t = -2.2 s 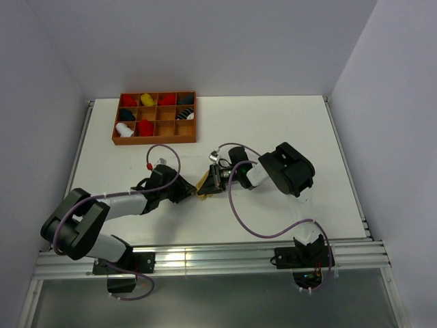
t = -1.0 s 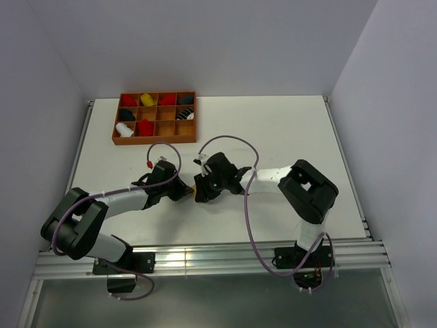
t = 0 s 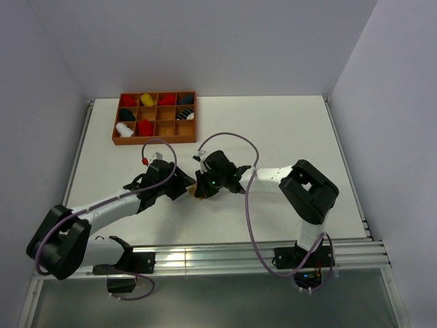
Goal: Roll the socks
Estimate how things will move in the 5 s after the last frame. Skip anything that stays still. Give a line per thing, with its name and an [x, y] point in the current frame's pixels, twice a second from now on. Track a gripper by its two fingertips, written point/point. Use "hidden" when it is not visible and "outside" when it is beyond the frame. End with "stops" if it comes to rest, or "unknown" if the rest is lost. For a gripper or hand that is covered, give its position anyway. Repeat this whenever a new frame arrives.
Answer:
mustard yellow socks: [204, 186] [204, 187] [205, 187] [206, 187] [207, 187] [208, 187] [208, 187] [208, 186] [211, 185] [215, 188] [216, 189]
robot's left gripper: [186, 189]/[195, 181] [182, 195]/[192, 185] [188, 194]/[195, 187] [194, 190]/[194, 190] [194, 185]/[194, 185] [193, 188]/[193, 188] [193, 188]/[193, 188] [191, 187]/[191, 187] [186, 187]/[194, 180] [192, 192]/[199, 185] [199, 191]/[204, 187]
robot's right gripper: [196, 195]/[196, 195] [196, 195]/[196, 195] [198, 195]/[198, 195] [199, 195]/[199, 195] [196, 186]/[200, 184] [197, 196]/[202, 191] [194, 199]/[199, 194] [196, 196]/[196, 196] [206, 188]/[206, 188] [206, 194]/[206, 194] [207, 194]/[207, 194]

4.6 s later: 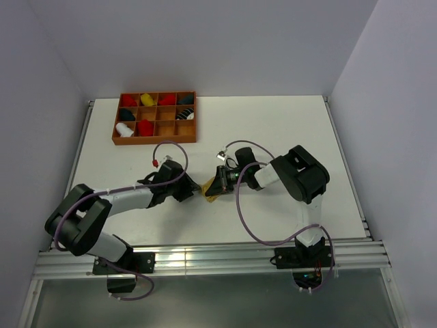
robot's left gripper: [193, 193]/[200, 187] [201, 190]/[204, 187] [205, 189]/[205, 189] [202, 190]/[202, 190] [199, 189]/[199, 189] stops
robot's right gripper: [206, 194]/[206, 194] [207, 194]/[207, 194] [210, 187]/[213, 187] [221, 181]/[223, 181] [215, 171]/[217, 171] [228, 158]/[238, 154] [225, 181]/[236, 175] [199, 203]/[208, 194] [198, 201]/[205, 193] [199, 198]/[206, 191] [205, 190]/[205, 190]

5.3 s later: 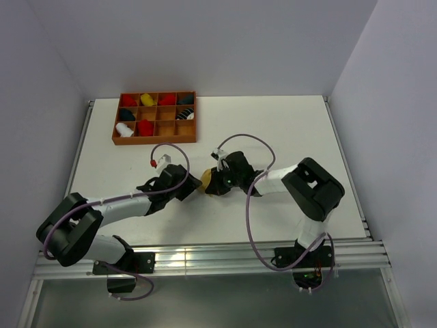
robot's left gripper: [193, 189]/[201, 182] [194, 190]/[202, 184] [200, 186]/[200, 186] [200, 188]/[200, 188] [201, 189]/[201, 189] [199, 190]/[203, 187] [189, 183]/[201, 171] [191, 189]/[202, 177] [195, 190]/[204, 181] [203, 183]/[203, 183] [203, 186]/[204, 185]
robot's right gripper: [207, 191]/[207, 191] [204, 193]/[204, 193] [206, 192]/[209, 191] [203, 193]/[209, 188] [201, 199]/[207, 193] [204, 194]/[204, 194] [206, 191]/[206, 191] [208, 188]/[208, 188] [207, 188]/[207, 188] [208, 188]/[209, 188] [209, 187]/[214, 183]

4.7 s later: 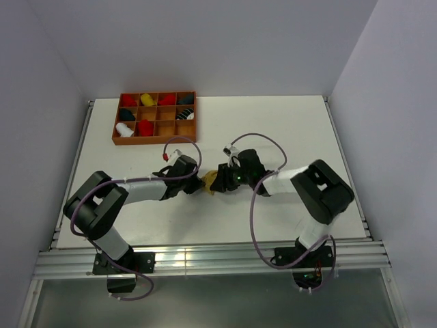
robot's left gripper: [203, 184]/[204, 183] [202, 186]/[204, 186] [203, 187]/[204, 187] [197, 188]/[207, 181] [190, 189]/[203, 179] [194, 194]/[204, 185] [202, 188]/[205, 186] stops
robot's right gripper: [210, 188]/[216, 186] [206, 192]/[212, 187] [205, 196]/[211, 190] [207, 193]/[207, 193] [207, 195]/[207, 195] [208, 193]/[208, 193] [208, 192]/[208, 192] [208, 184]/[213, 182] [207, 194]/[212, 190] [205, 195]/[210, 191] [205, 192]/[205, 192]

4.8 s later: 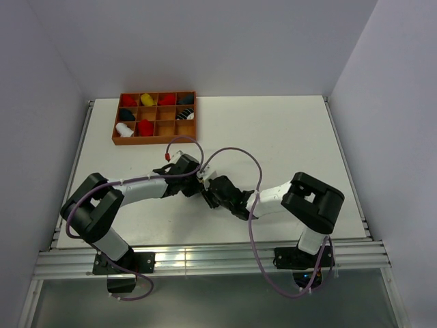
mustard yellow socks: [208, 187] [204, 187] [200, 187] [199, 189] [198, 191] stops
robot's left gripper: [202, 189]/[203, 189] [192, 190]/[199, 185] [180, 184]/[192, 173] [179, 193]/[189, 183] [183, 193]/[192, 185] [191, 188]/[191, 188] [191, 188]/[191, 188] [192, 189]/[192, 189] [192, 189]/[192, 189] [189, 187]/[193, 185] [177, 180]/[190, 170]
robot's right gripper: [203, 196]/[208, 191] [201, 194]/[201, 194] [200, 195]/[200, 195] [199, 195]/[199, 195] [197, 196]/[197, 196] [198, 195]/[199, 195] [199, 188]/[203, 185] [198, 198]/[202, 195] [195, 198]/[201, 194] [198, 193]/[198, 193] [199, 196]/[199, 196]

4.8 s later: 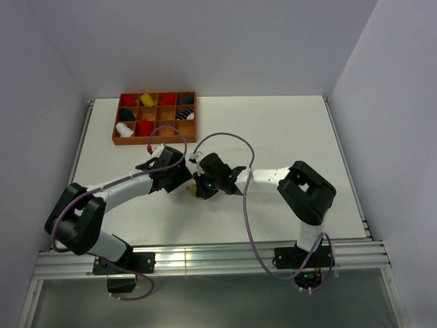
robot's left gripper: [178, 185]/[191, 176] [175, 192]/[187, 182] [183, 194]/[191, 188] [190, 191]/[192, 189] [193, 189]/[195, 188] [194, 189]/[196, 188] [194, 189]/[197, 188] [183, 187]/[199, 177] [177, 189]/[191, 177] [189, 196]/[201, 186] [194, 192]/[204, 182]
robot's right gripper: [199, 195]/[199, 195] [198, 197]/[198, 197] [196, 199]/[196, 199] [197, 198]/[198, 198] [202, 193]/[206, 190] [198, 200]/[204, 193] [201, 196]/[201, 196] [203, 193]/[203, 193] stops

